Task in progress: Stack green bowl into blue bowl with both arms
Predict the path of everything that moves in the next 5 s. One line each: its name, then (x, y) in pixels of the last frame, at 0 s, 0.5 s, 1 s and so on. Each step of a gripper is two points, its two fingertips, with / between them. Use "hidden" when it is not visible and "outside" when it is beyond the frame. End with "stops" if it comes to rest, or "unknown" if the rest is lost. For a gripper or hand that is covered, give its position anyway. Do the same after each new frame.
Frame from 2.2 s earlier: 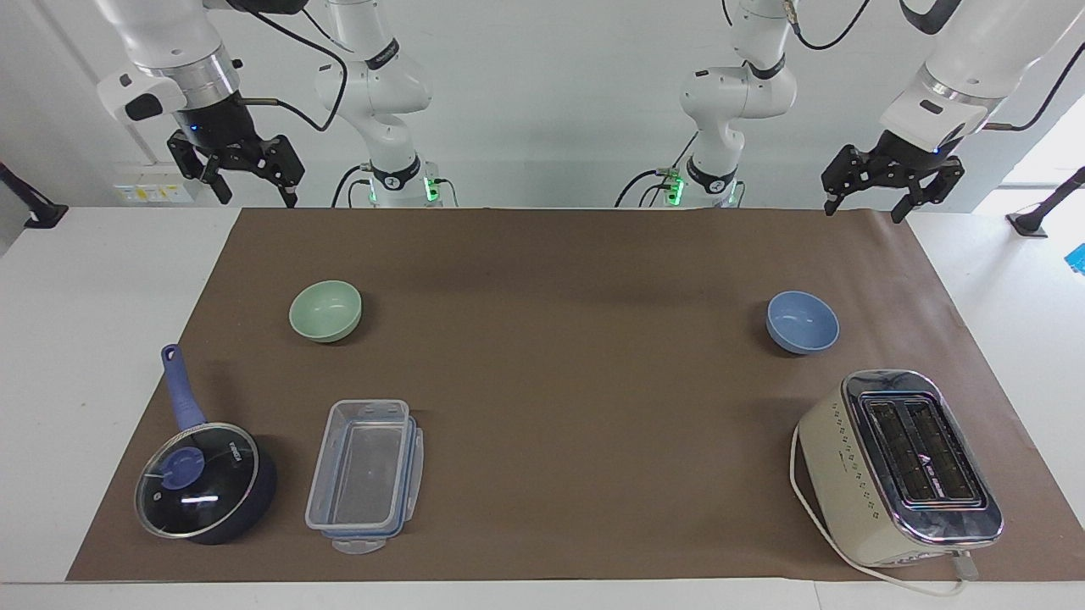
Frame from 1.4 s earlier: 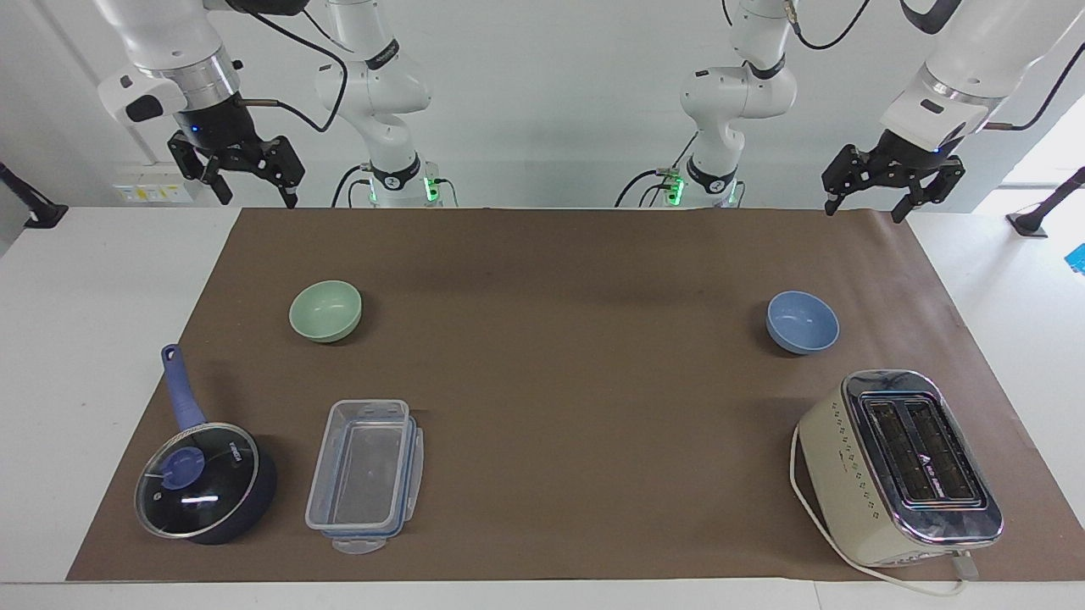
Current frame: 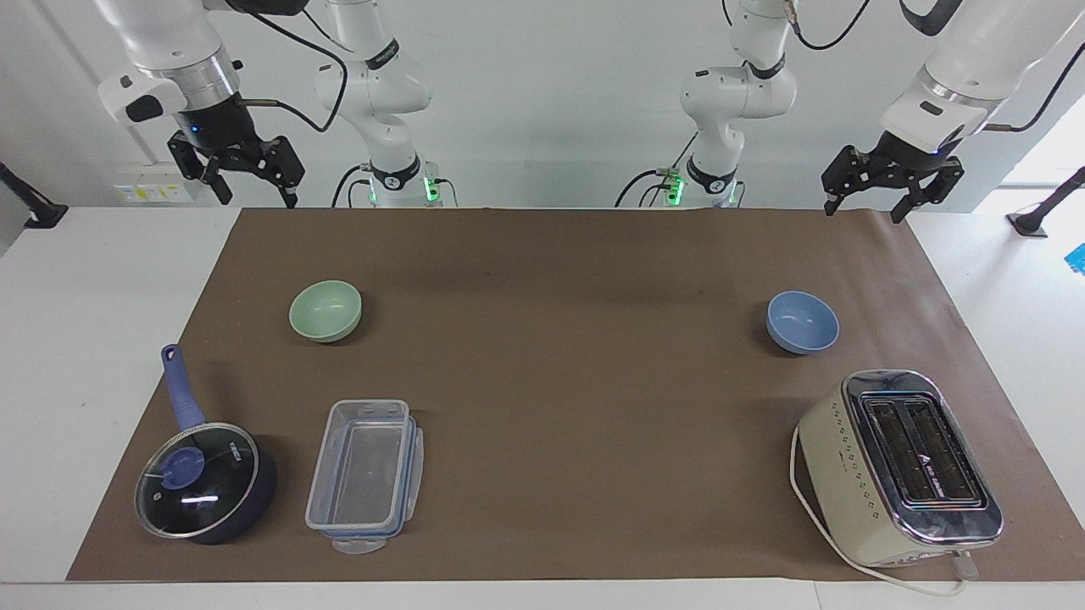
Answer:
blue bowl: (802, 322) (802, 322) (802, 322) (802, 322) (802, 322) (801, 322) (762, 316) (684, 302) (595, 298) (559, 301) (557, 302)
robot's left gripper: (834, 211)/(896, 217) (834, 219)/(893, 224) (853, 267)/(905, 271) (830, 300)/(876, 304) (813, 324)/(848, 327) (831, 327)/(833, 327) (817, 312)/(819, 313) (719, 310)/(721, 310) (621, 304)/(623, 304) (584, 303)/(585, 303) (581, 307)/(600, 307)
robot's right gripper: (229, 200)/(291, 205) (229, 200)/(291, 205) (230, 200)/(291, 205) (230, 201)/(291, 205) (230, 201)/(291, 206) (229, 201)/(290, 205) (219, 204)/(278, 210) (224, 250)/(283, 251) (247, 310)/(300, 307) (264, 323)/(312, 319) (277, 327)/(315, 324)

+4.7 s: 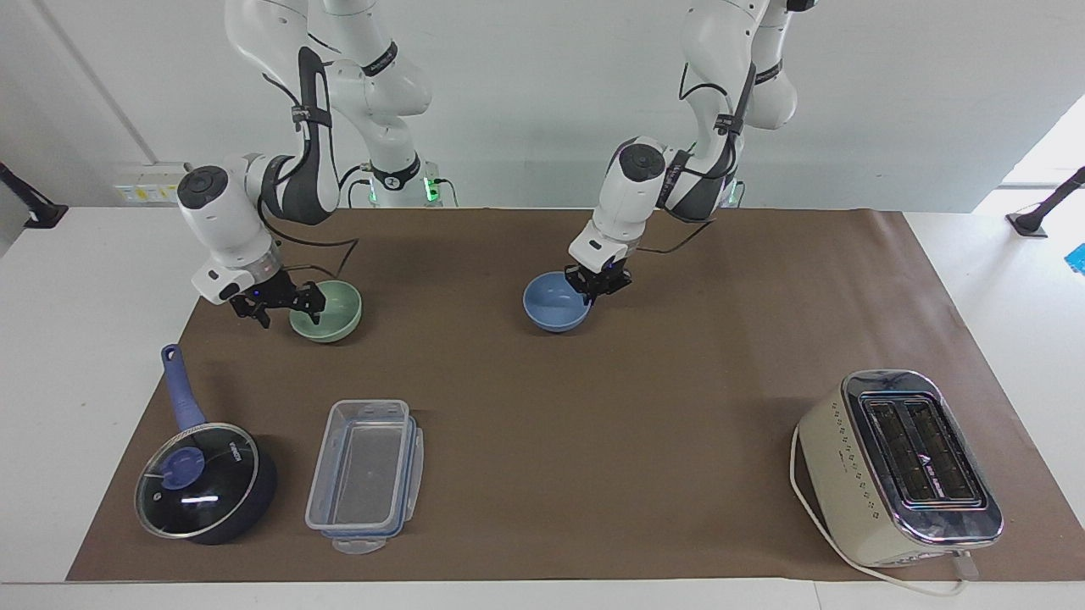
green bowl: (325, 312) (326, 312) (332, 311) (372, 306) (479, 293) (540, 285) (559, 291) stops
robot's left gripper: (585, 305)/(588, 305) (586, 308)/(622, 308) (694, 278)/(744, 283) (813, 222)/(873, 228) (829, 210)/(891, 216) stops
robot's right gripper: (268, 325)/(315, 321) (285, 328)/(304, 326) (286, 325)/(289, 324) (321, 316)/(323, 316) (439, 302)/(442, 301) (509, 289)/(512, 289) (524, 297)/(527, 297) stops

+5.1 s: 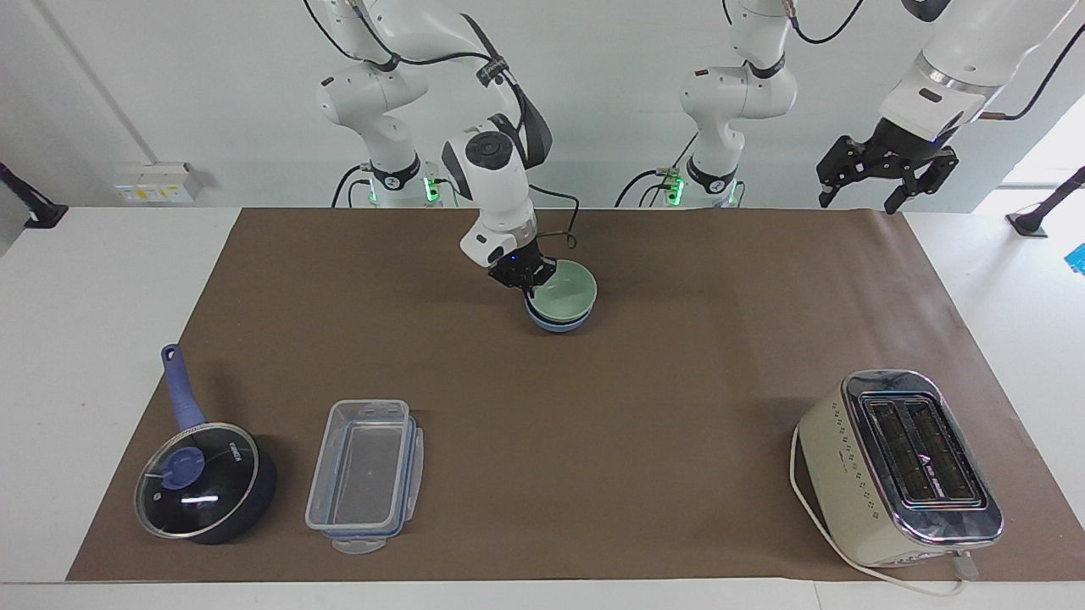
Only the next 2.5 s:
robot's right gripper: (528, 297)/(532, 296) (518, 298)/(547, 297) (447, 295)/(499, 297) (355, 254)/(412, 258) (283, 202)/(342, 210) (238, 182)/(296, 191)

